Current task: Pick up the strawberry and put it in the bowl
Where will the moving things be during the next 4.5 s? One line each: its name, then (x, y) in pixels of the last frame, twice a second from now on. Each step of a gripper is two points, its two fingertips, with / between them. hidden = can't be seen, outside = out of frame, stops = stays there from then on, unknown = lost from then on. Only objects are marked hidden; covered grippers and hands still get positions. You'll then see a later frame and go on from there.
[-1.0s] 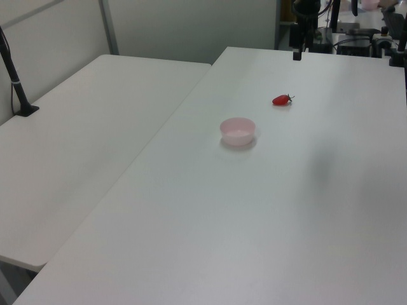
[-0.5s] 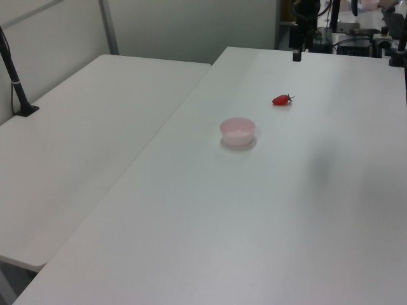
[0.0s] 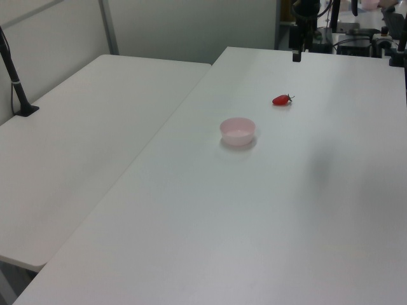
red strawberry: (282, 100) (282, 100) (282, 100) (282, 100) (282, 100) (281, 97) (263, 95) (241, 111) (233, 134) (232, 135)
gripper: (307, 50)/(297, 61) (302, 48)/(295, 60) (291, 63)/(284, 74) (283, 82)/(275, 93) (286, 91)/(279, 102) (278, 96)/(275, 101) (262, 94)/(258, 99) (239, 110)/(232, 115) (241, 105)/(227, 115) (277, 73)/(264, 87)

